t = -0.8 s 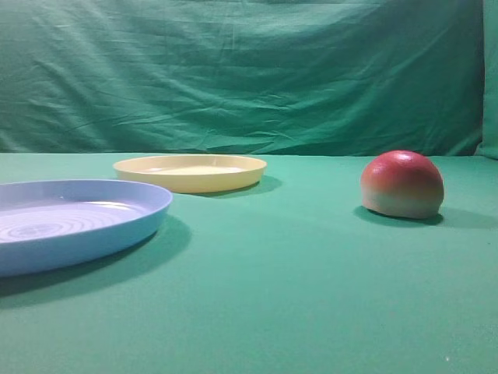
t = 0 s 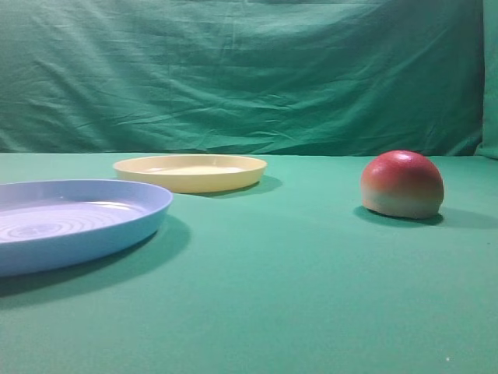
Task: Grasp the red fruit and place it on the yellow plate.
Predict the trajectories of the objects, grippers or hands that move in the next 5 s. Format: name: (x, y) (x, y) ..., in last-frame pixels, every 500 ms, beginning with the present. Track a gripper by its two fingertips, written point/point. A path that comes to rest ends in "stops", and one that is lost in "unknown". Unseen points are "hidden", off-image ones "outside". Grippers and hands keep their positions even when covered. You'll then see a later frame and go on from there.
red fruit: (402, 185) (402, 185) (402, 185) (402, 185) (402, 185) (402, 185) (402, 185) (399, 184) (326, 172) (253, 160) (196, 152)
black robot gripper: outside outside outside outside outside (451, 41)/(469, 47) (390, 118)/(428, 120) (359, 188)/(431, 175) (289, 166)/(358, 156) (220, 145)/(285, 137) (167, 129)/(230, 122)

